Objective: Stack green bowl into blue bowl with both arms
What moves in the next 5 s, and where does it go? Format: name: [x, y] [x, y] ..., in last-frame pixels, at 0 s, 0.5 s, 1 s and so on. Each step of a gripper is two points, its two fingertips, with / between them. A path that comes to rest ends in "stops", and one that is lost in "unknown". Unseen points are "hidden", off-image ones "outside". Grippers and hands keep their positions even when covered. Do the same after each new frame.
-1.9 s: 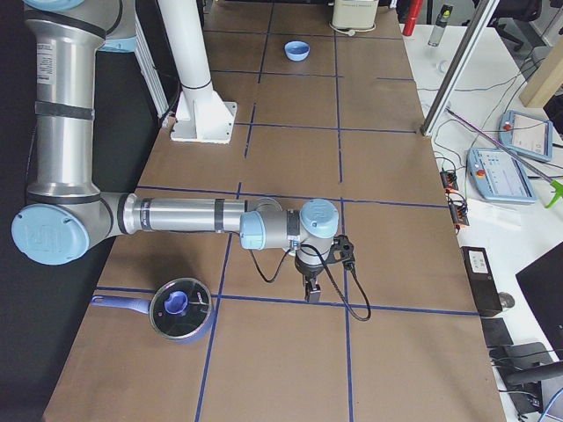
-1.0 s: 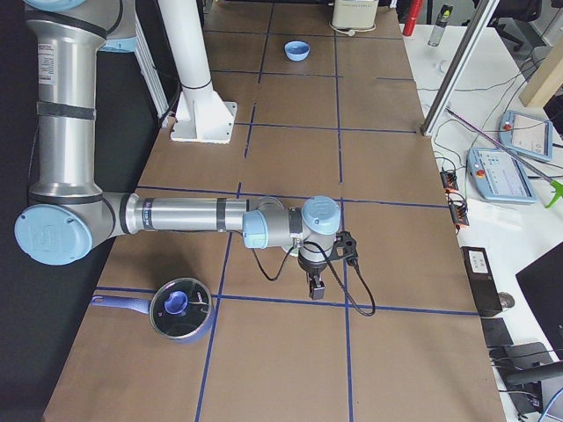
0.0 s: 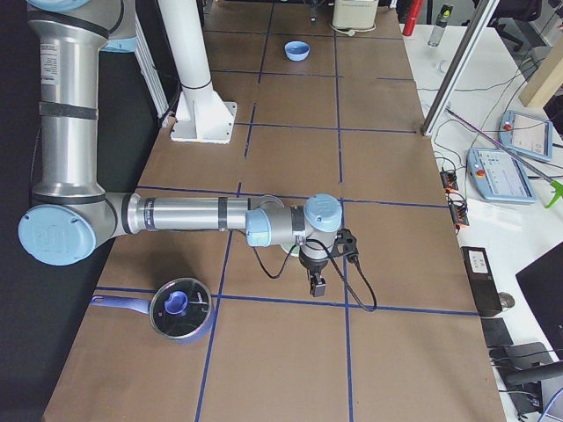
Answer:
blue bowl: [297, 50] [297, 50] [300, 51] [304, 53] [309, 74] [307, 97] [305, 119] stops
robot's left gripper: [314, 21]/[312, 28] [300, 39]/[299, 47] [298, 46]/[297, 49] [300, 47]/[300, 47] [307, 70]/[307, 70] [303, 106]/[303, 107] [302, 113]/[302, 113] [302, 112]/[303, 113] [310, 90]/[310, 98] [326, 33]/[322, 43] outside/[309, 1]
robot's right gripper: [306, 264]/[314, 292] [305, 264]/[313, 292] [305, 264]/[313, 292] [305, 264]/[313, 292] [305, 264]/[313, 292] [305, 264]/[313, 292] [305, 264]/[313, 291] [305, 263]/[313, 291] [310, 256]/[317, 284] [313, 240]/[321, 267] [314, 226]/[322, 253]

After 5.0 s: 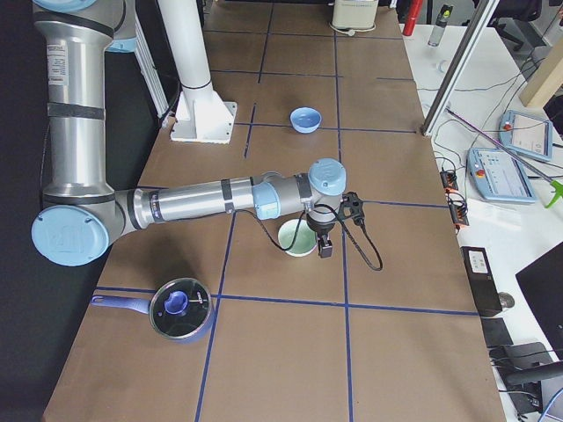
green bowl: [297, 238] [297, 238] [297, 238] [297, 238] [303, 218] [317, 168] [321, 137] [313, 127] [306, 117] stops
robot's left gripper: outside/[310, 2] outside stops
robot's right gripper: [314, 227]/[322, 253] [307, 219]/[312, 245] [301, 232]/[304, 257] [298, 248]/[300, 269] [301, 254]/[301, 257] [318, 200]/[318, 201] [313, 131]/[313, 131] [299, 121]/[299, 121] [299, 126]/[298, 126] [300, 126]/[300, 127] [305, 119]/[301, 130]

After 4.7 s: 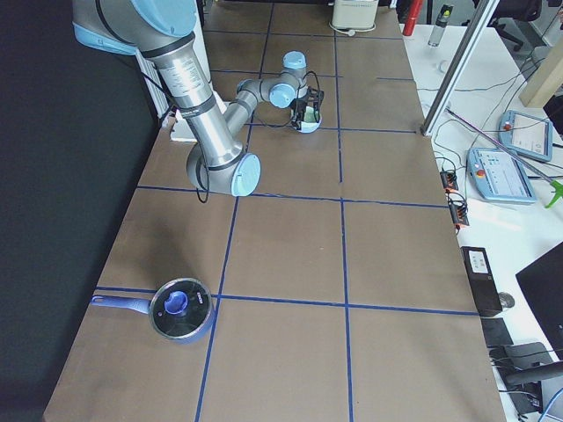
robot's right gripper: [301, 125]/[299, 130] [311, 117]/[306, 132] [339, 146]/[340, 164] [332, 215]/[341, 239] [287, 273]/[293, 303] stops

